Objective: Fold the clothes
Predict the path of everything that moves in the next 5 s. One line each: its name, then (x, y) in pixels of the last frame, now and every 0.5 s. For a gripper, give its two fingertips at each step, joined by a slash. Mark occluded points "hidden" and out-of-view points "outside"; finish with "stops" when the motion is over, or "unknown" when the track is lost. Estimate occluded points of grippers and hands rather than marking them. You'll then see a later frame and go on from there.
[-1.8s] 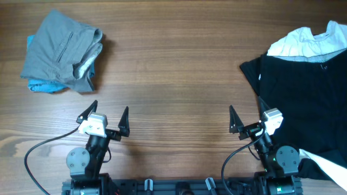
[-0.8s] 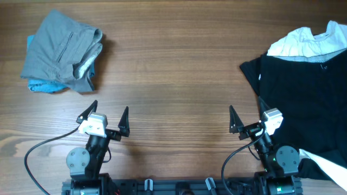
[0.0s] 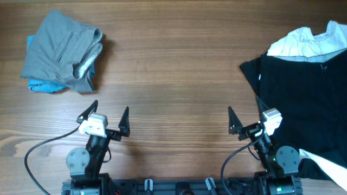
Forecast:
black shorts: (310, 111) (310, 111) (310, 111) (310, 111) (310, 111) (310, 106) (301, 94) (239, 95) (218, 98) (213, 97) (208, 95)
robot's left gripper: (98, 101)/(126, 107) (87, 94)/(119, 101) (88, 75)/(117, 74) (97, 73)/(124, 72) (99, 73)/(125, 72) (99, 73)/(125, 72) (99, 73)/(125, 72) (79, 64)/(109, 64) (87, 56)/(116, 58) (159, 45)/(170, 47) (186, 67)/(188, 68)
robot's right gripper: (229, 107)/(255, 98) (234, 96)/(262, 87) (226, 57)/(252, 58) (264, 58)/(283, 69) (264, 72)/(274, 78) (284, 62)/(284, 62) (294, 32)/(294, 33) (151, 68)/(167, 60) (205, 44)/(228, 44) (227, 45)/(251, 50) (223, 55)/(247, 61)

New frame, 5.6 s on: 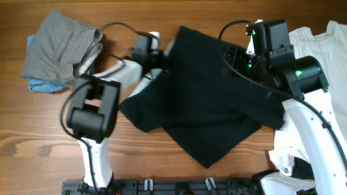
black shorts: (202, 93) (164, 84) (164, 84) (160, 79) (159, 79) (159, 79) (163, 82) (174, 84) stops
robot's left gripper: (157, 57)/(159, 57) (119, 49)/(121, 48) (138, 55)/(138, 55) (119, 46)/(119, 46) (107, 14)/(110, 13) (86, 43)/(97, 42) (71, 63)/(87, 60) (77, 66)/(92, 63) (77, 81)/(88, 77) (85, 108)/(98, 101) (86, 125)/(99, 114)
robot's right gripper: (224, 59)/(248, 64) (229, 58)/(253, 66) (228, 72)/(250, 81) (224, 65)/(248, 74) (222, 74)/(242, 81) (214, 96)/(232, 100) (222, 102)/(223, 102) (247, 78)/(264, 83) (241, 90)/(258, 96) (232, 137)/(241, 142) (226, 143)/(234, 150)

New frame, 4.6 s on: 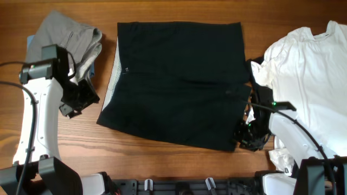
black shorts: (177, 84) (177, 84) (177, 83) (178, 82) (177, 82) (175, 80) (168, 80) (169, 88) (164, 88) stops
robot's left gripper: (82, 112)/(97, 103) (87, 127)/(100, 116) (93, 128)/(105, 117) (100, 124)/(103, 121) (100, 123)/(105, 118) (103, 127)/(103, 127) (79, 113)/(79, 113) (66, 103)/(66, 103) (82, 71)/(83, 70) (82, 88)/(96, 78) (97, 103)/(112, 94)
robot's right gripper: (230, 141)/(239, 147) (227, 146)/(231, 149) (229, 139)/(229, 139) (229, 138)/(229, 138) (229, 138)/(230, 138) (234, 138)/(234, 138) (253, 112)/(254, 112) (252, 74)/(252, 74) (235, 59)/(240, 62) (232, 70)/(249, 78) (226, 101)/(245, 109)

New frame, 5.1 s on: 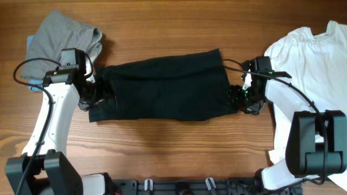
black shorts: (165, 88) (184, 96) (186, 97) (186, 97) (187, 96) (187, 96) (187, 96) (187, 96) (187, 97) (187, 98) (181, 104)
robot's left gripper: (98, 102)/(114, 94) (99, 101)/(115, 92) (119, 97)/(119, 97) (126, 92)/(126, 92) (123, 92)/(132, 90) (146, 73)/(147, 73) (131, 64)/(137, 63) (100, 76)/(117, 70) (105, 102)/(121, 92) (124, 93)/(134, 88) (124, 109)/(124, 109)
robot's right gripper: (224, 101)/(240, 109) (249, 114)/(251, 115) (250, 89)/(261, 96) (219, 88)/(219, 88) (227, 64)/(228, 64) (215, 94)/(219, 95) (216, 118)/(219, 119) (216, 92)/(221, 93) (207, 97)/(211, 98) (206, 99)/(209, 100) (208, 102)/(209, 102)

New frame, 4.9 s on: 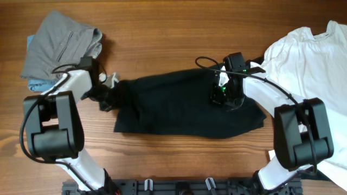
black shorts: (190, 104) (138, 107) (141, 108) (143, 109) (145, 108) (145, 108) (149, 106) (163, 102) (169, 101) (165, 94) (160, 90)
robot's left gripper: (129, 105)/(130, 104) (91, 75)/(92, 75) (130, 79)/(130, 79) (146, 93)/(162, 93) (126, 77)/(126, 77) (122, 90)/(127, 89) (120, 107)/(134, 103) (139, 90)/(146, 88) (141, 100)/(141, 100) (144, 113)/(144, 113) (126, 66)/(128, 65)
robot's right gripper: (208, 102)/(208, 103) (209, 94)/(210, 94) (210, 94)/(211, 95) (210, 94)/(212, 95) (196, 90)/(199, 90) (174, 105)/(174, 105) (194, 95)/(195, 95) (218, 82)/(219, 82) (202, 90)/(203, 90) (200, 82)/(201, 82) (184, 80)/(185, 80)

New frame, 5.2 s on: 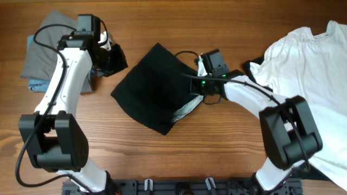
black shorts: (158, 89) (169, 88) (170, 88) (172, 88) (175, 86) (152, 60) (124, 36) (102, 23) (80, 11) (85, 23) (69, 38)
robot's left gripper: (124, 68)/(127, 66) (121, 94)/(128, 90) (132, 114)/(150, 100) (151, 107)/(165, 92) (163, 93)/(166, 91) (151, 91)/(151, 90) (86, 2)/(87, 2) (60, 20)/(60, 19) outside (76, 9)/(76, 8) (53, 39)/(54, 35)
robot's right gripper: (188, 87)/(189, 87) (204, 88)/(205, 89) (194, 89)/(196, 90) (185, 98)/(187, 99) (186, 99)/(187, 100) (195, 91)/(197, 92) (201, 87)/(203, 88) (202, 93)/(204, 94) (203, 94)/(205, 95) (204, 98)/(206, 99) (204, 98)/(206, 99)

